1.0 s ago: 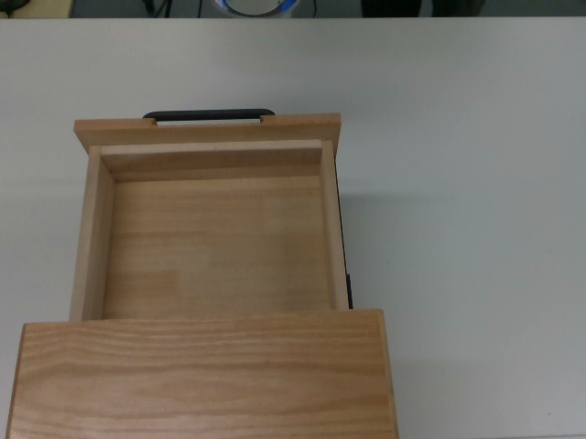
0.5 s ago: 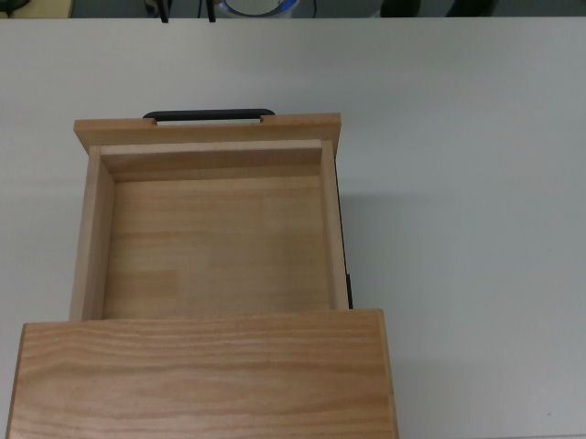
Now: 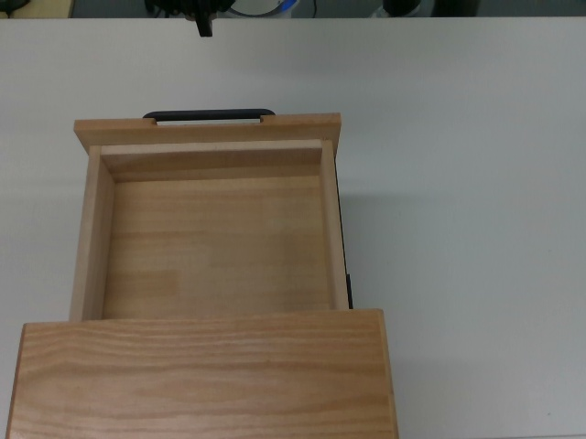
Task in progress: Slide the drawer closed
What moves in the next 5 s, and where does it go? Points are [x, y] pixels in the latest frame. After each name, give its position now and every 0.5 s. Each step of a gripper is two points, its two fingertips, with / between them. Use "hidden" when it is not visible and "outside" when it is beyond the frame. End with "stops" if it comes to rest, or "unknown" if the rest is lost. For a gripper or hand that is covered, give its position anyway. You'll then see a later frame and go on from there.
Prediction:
wooden drawer with black handle: [211, 229] [211, 229] [210, 245] [208, 310] [207, 396] [206, 423] stops
gripper: [204, 32]/[209, 32] [211, 70]/[212, 70] [210, 137]/[211, 137] [215, 195]/[216, 195] [218, 295]/[219, 295] [217, 321]/[217, 321] [222, 239]/[223, 239] [226, 81]/[227, 81] [213, 53]/[234, 52] [189, 45]/[252, 43] [182, 42]/[258, 39]

